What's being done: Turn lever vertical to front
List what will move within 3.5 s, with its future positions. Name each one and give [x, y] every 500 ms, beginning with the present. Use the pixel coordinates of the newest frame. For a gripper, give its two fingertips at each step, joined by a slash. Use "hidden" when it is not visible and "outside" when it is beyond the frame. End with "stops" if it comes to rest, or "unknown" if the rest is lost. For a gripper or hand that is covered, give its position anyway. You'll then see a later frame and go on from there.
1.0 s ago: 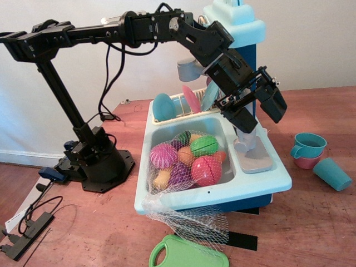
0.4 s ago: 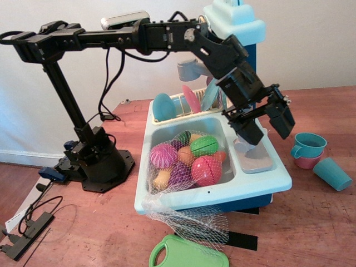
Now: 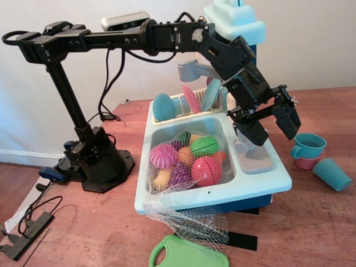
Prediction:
small gray faucet lever: [237, 130] hidden [232, 132] [232, 132] [229, 133] [227, 139] stops
black robot gripper: [263, 143]/[293, 137] [245, 145]/[272, 143] [255, 141]/[282, 143] [264, 150]/[292, 154] [251, 149]/[276, 150] [212, 146]/[232, 144] [210, 150]/[229, 152] [184, 147]/[202, 148]

